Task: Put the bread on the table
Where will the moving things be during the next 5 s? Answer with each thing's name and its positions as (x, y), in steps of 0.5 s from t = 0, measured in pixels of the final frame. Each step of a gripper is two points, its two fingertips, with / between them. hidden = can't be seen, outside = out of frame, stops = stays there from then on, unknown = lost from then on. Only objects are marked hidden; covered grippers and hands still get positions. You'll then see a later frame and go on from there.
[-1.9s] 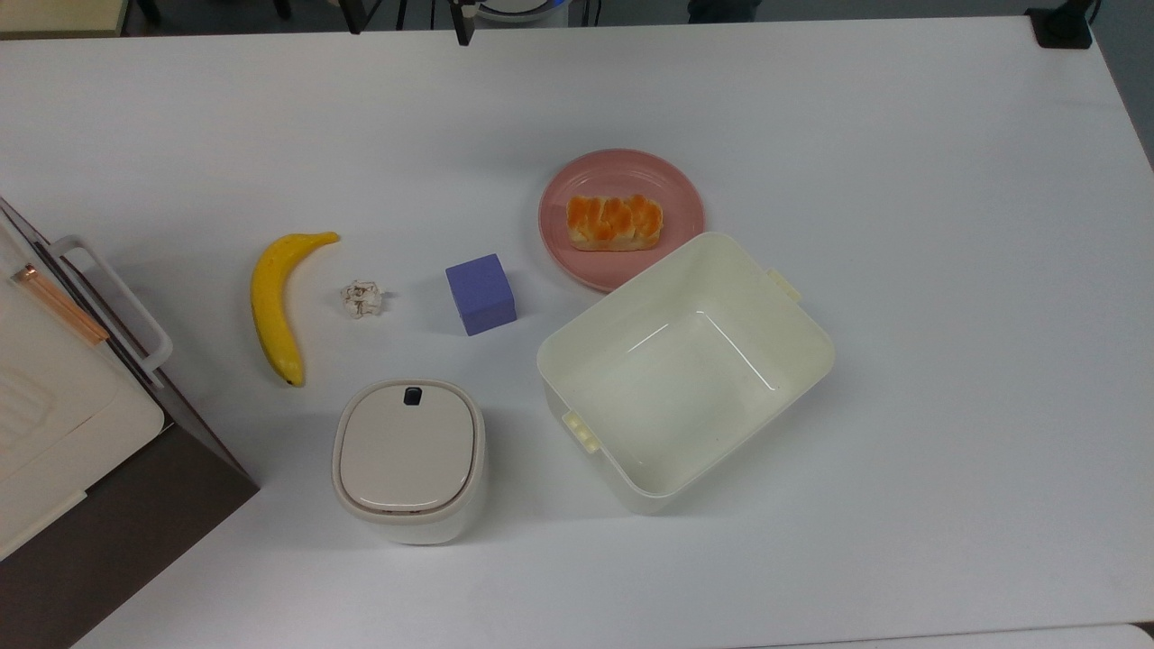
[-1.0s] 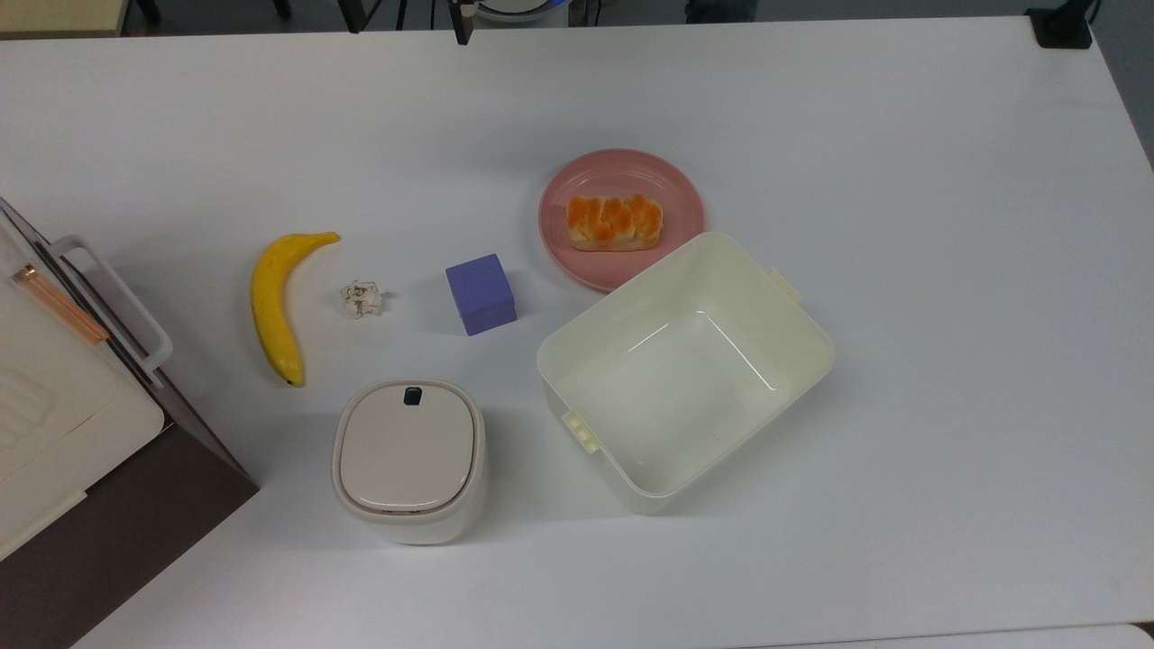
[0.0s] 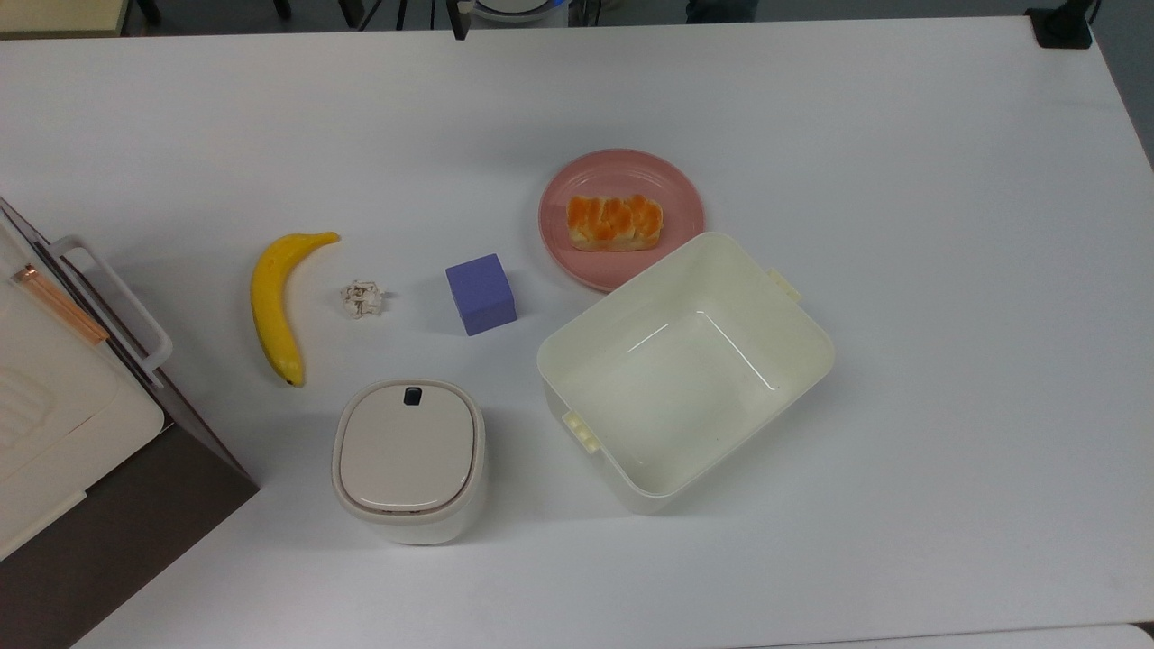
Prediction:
gripper: (362, 22)/(458, 34) (356, 21)/(452, 34) (361, 26)/(460, 40) (372, 21)/(472, 23) (402, 56)/(489, 29) (460, 123)/(532, 87) (522, 166)/(584, 132) (540, 207)/(593, 172) (560, 212)/(608, 175) (580, 215)/(623, 175) (579, 214)/(598, 193)

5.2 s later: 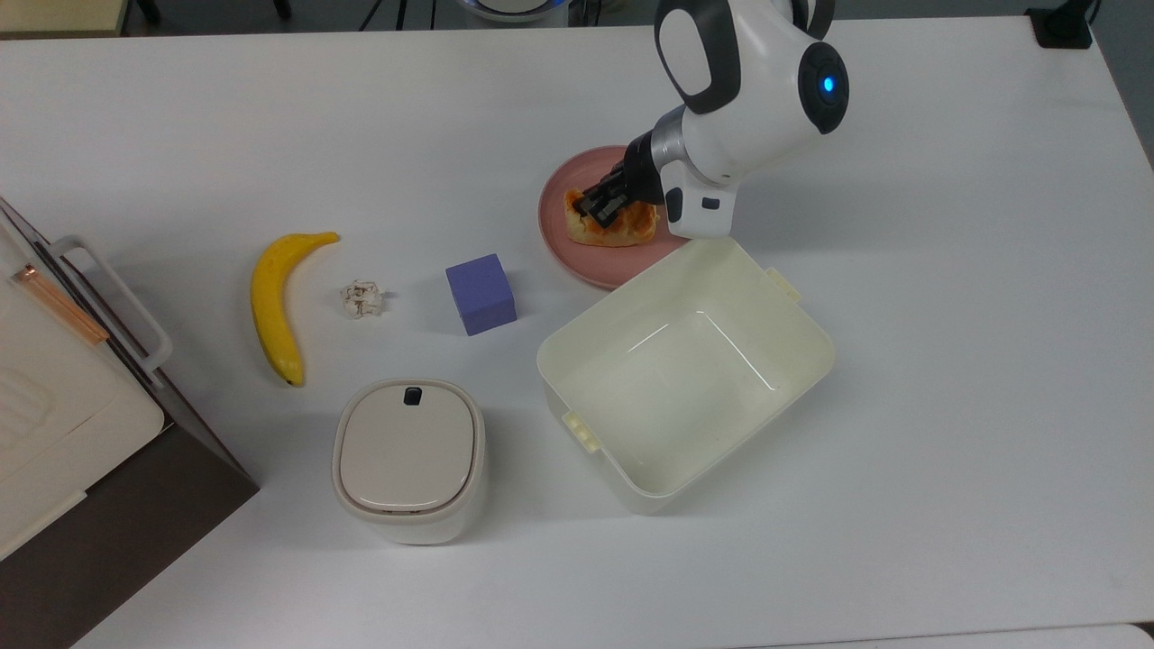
golden bread roll: (611, 218) (604, 221) (573, 189) (501, 167) (458, 164) (437, 177) (426, 194) stops
gripper: (582, 209)/(590, 200) (579, 211)/(584, 206) (546, 175)/(550, 171) (475, 146)/(480, 143) (431, 140)/(436, 137) (411, 158)/(416, 155) (400, 176)/(405, 173) (373, 187)/(425, 159) (351, 140)/(433, 120) (357, 64)/(454, 48) (316, 45)/(416, 42)

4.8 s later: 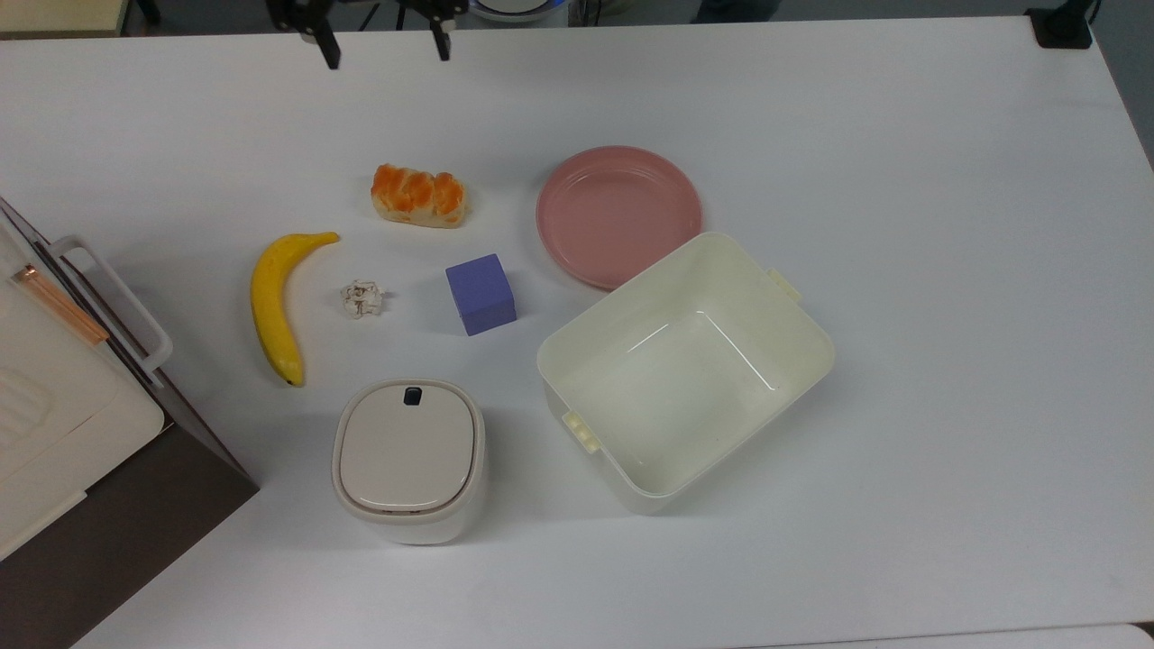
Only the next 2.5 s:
gripper: (341, 61)/(441, 55) (303, 18)/(406, 16) (322, 12)/(421, 8) stops

